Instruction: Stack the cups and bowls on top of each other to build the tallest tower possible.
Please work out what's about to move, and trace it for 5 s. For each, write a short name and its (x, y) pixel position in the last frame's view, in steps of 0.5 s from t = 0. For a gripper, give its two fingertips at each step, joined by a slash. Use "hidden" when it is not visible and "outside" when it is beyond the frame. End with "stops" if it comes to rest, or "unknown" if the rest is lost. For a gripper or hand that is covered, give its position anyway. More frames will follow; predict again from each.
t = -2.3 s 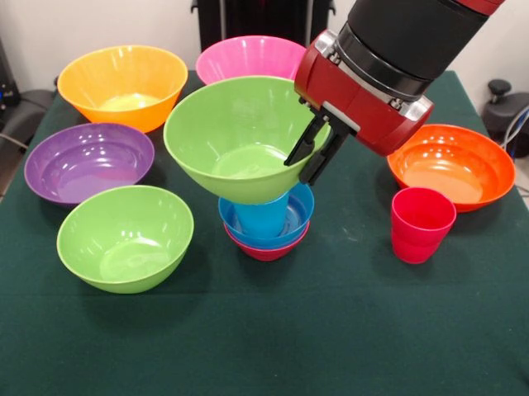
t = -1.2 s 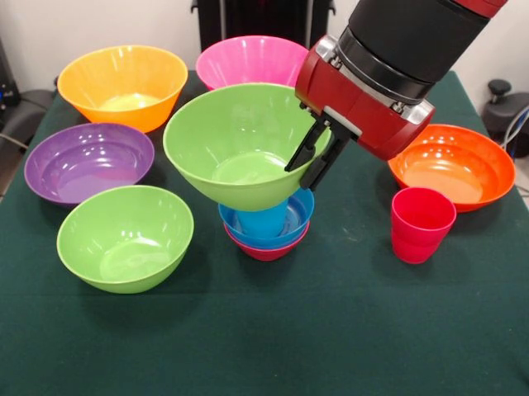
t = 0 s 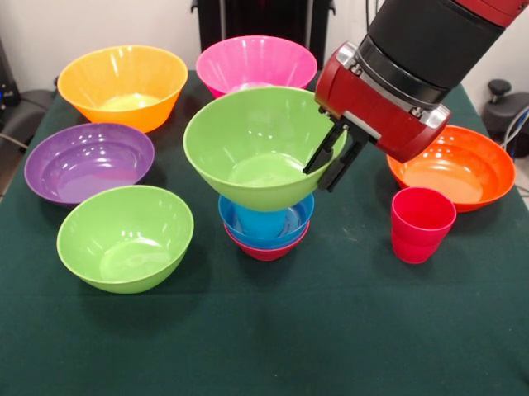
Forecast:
green plastic bowl: (264, 148) (261, 155) (259, 155) (257, 153) (256, 153) (253, 157) stops
gripper: (320, 184)/(320, 184) (317, 191)/(317, 191) (312, 190)/(312, 190) (310, 189)/(310, 189) (308, 189)/(308, 189) (305, 192)/(305, 192) (304, 196)/(304, 196) (304, 195)/(304, 195) (301, 194)/(301, 194) stops

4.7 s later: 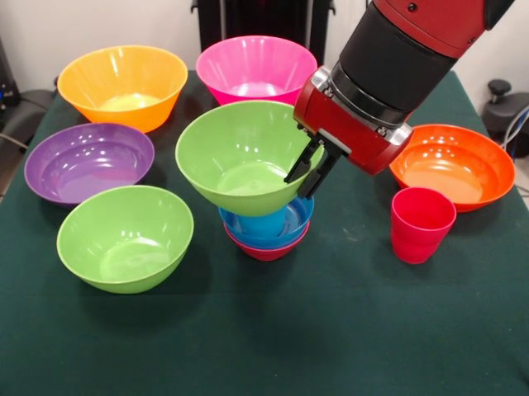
gripper: (299, 192)/(299, 192) (299, 192)/(299, 192) (299, 197)/(299, 197) (299, 200)/(299, 200) (301, 199)/(301, 199) (305, 198)/(305, 198) (308, 197)/(308, 197) (310, 197)/(310, 197) (309, 200)/(309, 200) stops

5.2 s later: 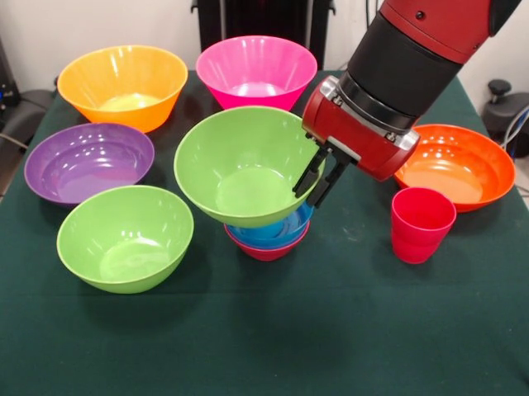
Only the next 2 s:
green plastic bowl: (250, 166) (249, 164) (249, 166) (245, 184) (241, 207)
gripper: (308, 201)/(308, 201) (308, 199)/(308, 199) (308, 201)/(308, 201) (310, 203)/(310, 203) (329, 216)/(296, 193)

